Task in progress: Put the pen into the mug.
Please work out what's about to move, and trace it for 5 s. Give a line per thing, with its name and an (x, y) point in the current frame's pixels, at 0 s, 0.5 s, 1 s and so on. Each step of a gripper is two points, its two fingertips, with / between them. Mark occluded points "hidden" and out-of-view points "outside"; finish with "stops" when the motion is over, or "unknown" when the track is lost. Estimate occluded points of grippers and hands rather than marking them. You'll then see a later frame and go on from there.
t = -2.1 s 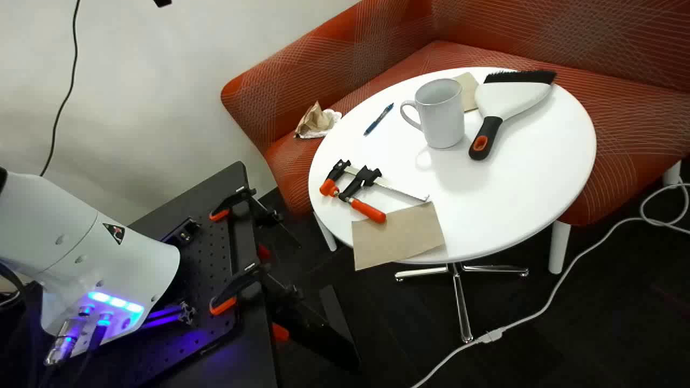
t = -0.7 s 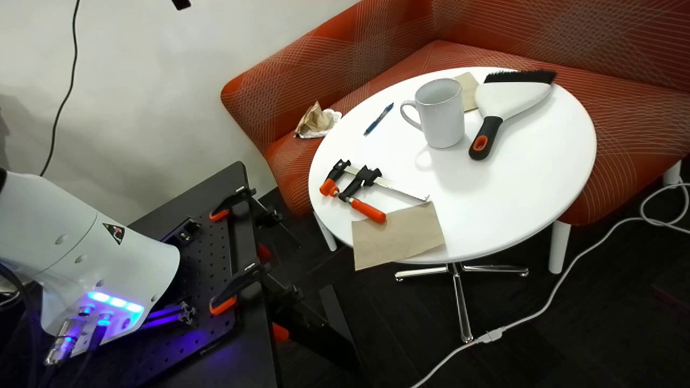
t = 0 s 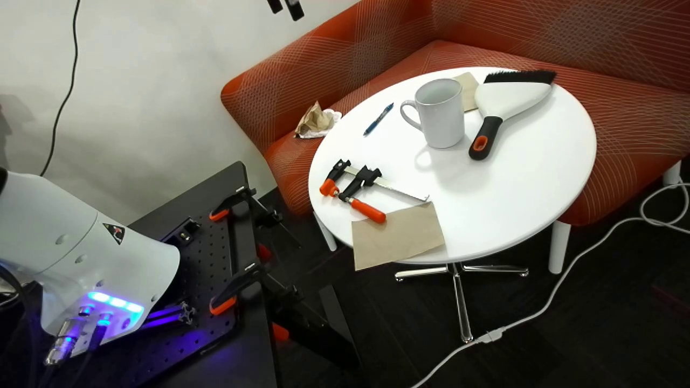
gripper: (300, 17)/(279, 10) (307, 21)/(287, 14) (324, 23)/(301, 23) (352, 51)/(327, 50) (369, 69)/(343, 67) (379, 84)/(352, 83) (389, 96)/(362, 94) (397, 102)/(370, 99) (398, 107)/(372, 104) (399, 112)/(375, 109) (397, 112)/(388, 111)

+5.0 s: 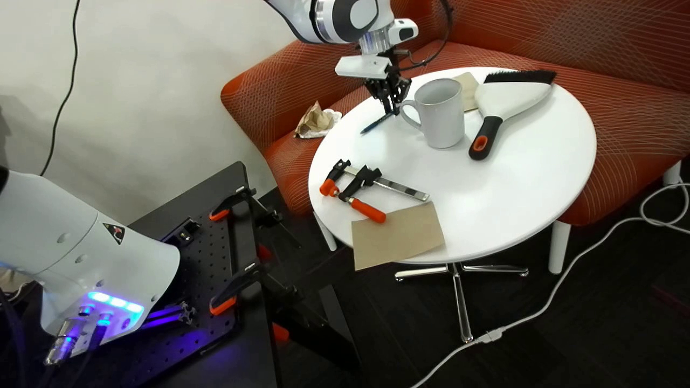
blue pen: (379, 121) (383, 114) (370, 86) (356, 57) (342, 28) (362, 31) (383, 33) (405, 29) (422, 26) (436, 23) (440, 30)
gripper: (397, 112)/(388, 111) (396, 104)/(391, 104) (388, 61)/(383, 61) (369, 19)/(365, 19) (361, 12)/(356, 12) (372, 16)/(368, 16) (402, 12)/(399, 13) (424, 1)/(423, 2) outside outside (446, 3)/(451, 0)

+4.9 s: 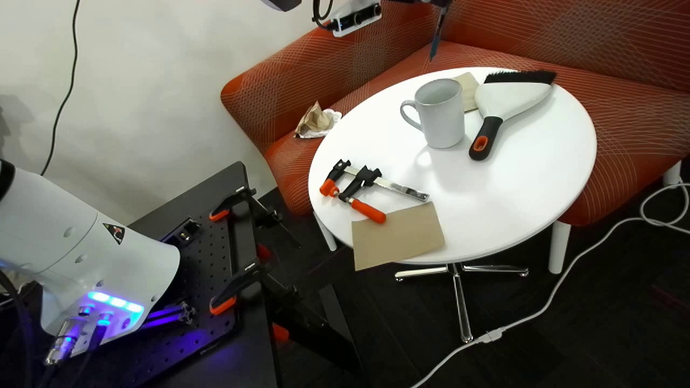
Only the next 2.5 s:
blue pen: (440, 28) (444, 41) (449, 58) (450, 77) (444, 107) (441, 113)
gripper: (446, 0)/outside (448, 21)/(453, 19) (455, 39)/(459, 37) (456, 62)/(460, 59) (443, 77)/(453, 72) (424, 39)/(448, 27)

